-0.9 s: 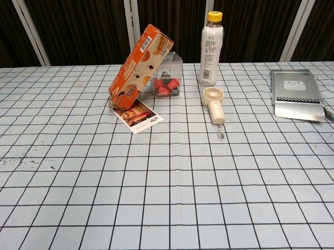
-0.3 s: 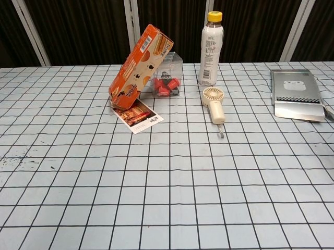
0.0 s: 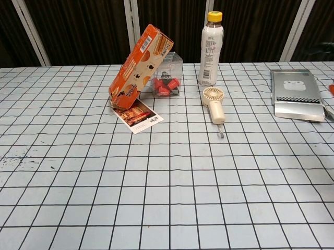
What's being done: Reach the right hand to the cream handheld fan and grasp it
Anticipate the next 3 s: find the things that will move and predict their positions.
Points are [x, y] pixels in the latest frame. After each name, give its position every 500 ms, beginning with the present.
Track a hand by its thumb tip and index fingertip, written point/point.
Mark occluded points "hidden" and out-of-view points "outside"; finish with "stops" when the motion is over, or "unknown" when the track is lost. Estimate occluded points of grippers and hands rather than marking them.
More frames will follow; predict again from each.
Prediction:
right robot hand: [330, 86]/[308, 54] [247, 108]/[229, 84] [230, 115]/[216, 93] [228, 120]/[214, 98] [228, 122]/[214, 100] [228, 127]/[214, 103] [225, 116]/[213, 95]

